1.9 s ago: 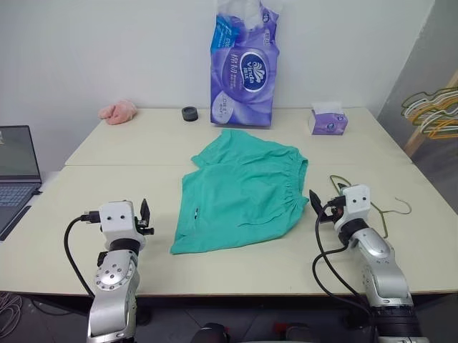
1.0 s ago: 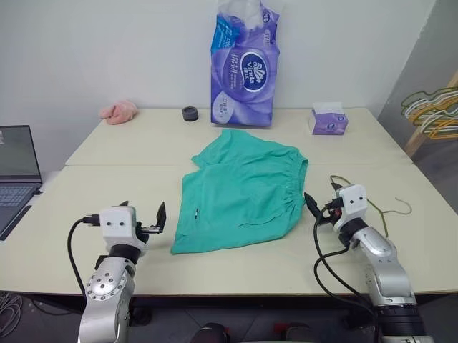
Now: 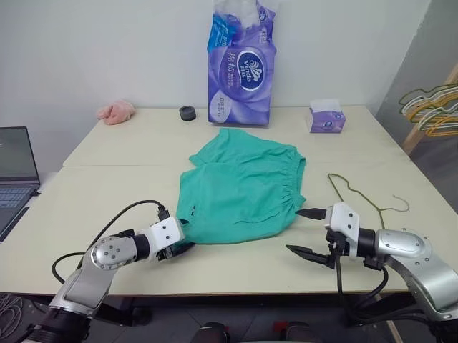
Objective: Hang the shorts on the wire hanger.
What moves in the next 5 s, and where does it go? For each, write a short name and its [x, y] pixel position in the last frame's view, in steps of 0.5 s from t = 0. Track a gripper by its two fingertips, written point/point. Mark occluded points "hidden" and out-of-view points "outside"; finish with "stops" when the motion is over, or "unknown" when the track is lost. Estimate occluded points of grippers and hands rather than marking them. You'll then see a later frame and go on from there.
green shorts: [240, 189] [235, 186] [232, 186] [228, 203] [234, 229] [237, 241] [236, 242] [232, 243] [230, 245] [230, 244] [226, 245]
green wire hanger: [365, 202] [360, 206] [356, 206] [352, 204] [350, 203] [348, 203] [348, 203] [343, 202] [342, 205] [349, 188] [292, 182]
left gripper: [189, 222]/[195, 243] [186, 227]/[189, 232] [185, 227]/[188, 229] [177, 259]/[180, 263] [179, 304]/[183, 309] [179, 290]/[192, 313] [207, 231]/[220, 261] [224, 209]/[233, 240] [223, 212]/[232, 243] [200, 186]/[215, 210] [194, 183]/[208, 203]
right gripper: [286, 246]/[295, 212] [287, 221]/[285, 191] [276, 203]/[273, 200] [281, 227]/[279, 224] [300, 253]/[298, 250] [324, 269]/[307, 253] [335, 225]/[347, 210] [341, 204]/[368, 193] [352, 203]/[367, 198] [367, 180]/[373, 177] [302, 168]/[303, 166]

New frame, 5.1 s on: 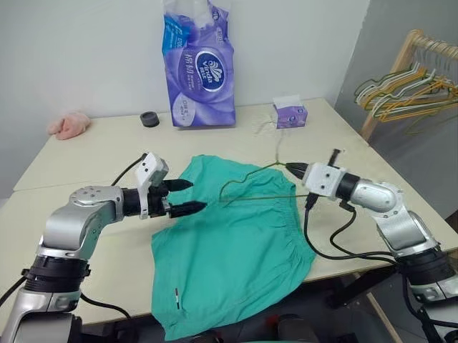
green wire hanger: [278, 182] [256, 187] [255, 189] [254, 193] [256, 202] [261, 210] [264, 214] [282, 215] [318, 215] [338, 215] [337, 207]
left gripper: [194, 184]/[208, 204] [203, 209]/[213, 232] [209, 217]/[215, 228] [212, 223]/[214, 227] [210, 224]/[212, 228] [212, 227]/[214, 231] [212, 219]/[216, 229] [211, 206]/[217, 223] [206, 203]/[213, 218] [202, 202]/[210, 215] [200, 203]/[207, 216]
right gripper: [285, 167]/[286, 164] [259, 171]/[260, 168] [259, 175]/[259, 170] [268, 191]/[266, 175] [293, 217]/[291, 188] [295, 221]/[294, 201] [297, 223]/[298, 218] [312, 236]/[313, 233] [337, 252]/[338, 249] [350, 260]/[351, 257] [351, 249]/[352, 247]

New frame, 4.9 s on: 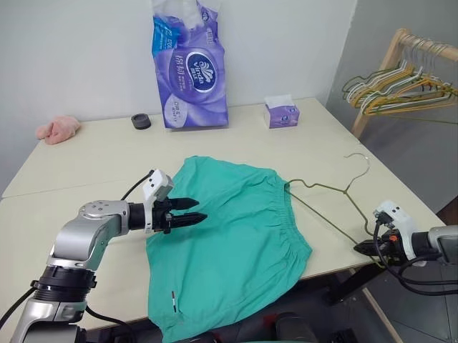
green shorts: [220, 247] [220, 247] [220, 247] [218, 242] [215, 246] [213, 249] [211, 250] [210, 250] stops
green wire hanger: [339, 207] [328, 208] [306, 201] [280, 182] [262, 192] [248, 199] [244, 204] [242, 198] [241, 187] [242, 177] [242, 176]
left gripper: [200, 203]/[208, 216] [199, 203]/[207, 216] [198, 204]/[206, 217] [191, 191]/[203, 204] [199, 180]/[208, 204] [204, 178]/[208, 212] [208, 204]/[210, 212] [213, 209]/[215, 212] [213, 202]/[215, 204] [213, 196]/[215, 198] [213, 196]/[215, 198]
right gripper: [353, 249]/[354, 247] [342, 251]/[343, 248] [318, 239]/[319, 237] [293, 220]/[295, 217] [287, 219]/[288, 215] [281, 217]/[283, 214] [280, 217]/[281, 212] [279, 226]/[285, 217] [278, 244]/[290, 227] [273, 257]/[290, 234] [273, 245]/[276, 242]

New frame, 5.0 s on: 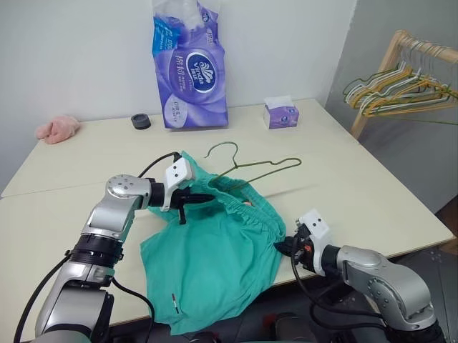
green shorts: [208, 248] [240, 245] [246, 244] [247, 241] [251, 240] [261, 238] stops
green wire hanger: [242, 176] [239, 183] [240, 201] [237, 206] [241, 205] [251, 208] [258, 211] [264, 214] [264, 213] [270, 208] [267, 206]
left gripper: [213, 196]/[215, 198] [211, 202]/[213, 204] [206, 216]/[208, 219] [203, 216]/[205, 218] [209, 216]/[212, 218] [220, 219]/[222, 222] [224, 222]/[226, 224] [226, 224]/[228, 227] [225, 224]/[227, 226] [227, 219]/[229, 224] [218, 207]/[222, 219]
right gripper: [273, 245]/[276, 242] [312, 216]/[314, 213] [310, 214]/[312, 211] [308, 214]/[309, 211] [293, 202]/[294, 199] [294, 210]/[295, 191] [295, 219]/[298, 196] [294, 228]/[301, 203] [288, 226]/[291, 205] [290, 219]/[291, 211] [293, 217]/[294, 213]

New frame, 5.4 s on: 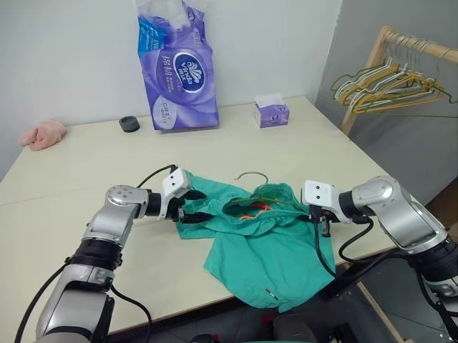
green shorts: [262, 240] [262, 240] [265, 237] [271, 244] [273, 242] [272, 241] [273, 238] [280, 234] [319, 221] [371, 202] [417, 185]
green wire hanger: [263, 206] [262, 203] [266, 201] [272, 222] [272, 216] [271, 210] [274, 204] [289, 190] [338, 169] [400, 143] [449, 121]
left gripper: [208, 196]/[214, 216] [208, 202]/[212, 212] [207, 199]/[209, 202] [198, 192]/[200, 195] [203, 192]/[210, 209] [201, 172]/[209, 195] [207, 179]/[214, 205] [223, 184]/[231, 210] [266, 170]/[278, 198] [322, 141]/[344, 172] [368, 113]/[397, 146]
right gripper: [296, 218]/[298, 214] [299, 220]/[301, 216] [306, 223]/[308, 219] [317, 235]/[318, 232] [315, 222]/[316, 219] [314, 224]/[315, 221] [313, 225]/[314, 222] [321, 214]/[323, 212] [343, 205]/[345, 202] outside outside

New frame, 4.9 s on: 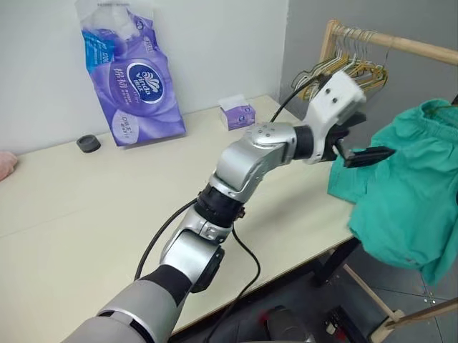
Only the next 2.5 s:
green shorts: [413, 187] [433, 184] [437, 184] [434, 182] [431, 180] [431, 180]
left gripper: [367, 118]/[396, 151] [377, 98]/[407, 128] [385, 85]/[418, 112] [363, 97]/[393, 121] [333, 115]/[360, 137] [282, 136]/[306, 151]

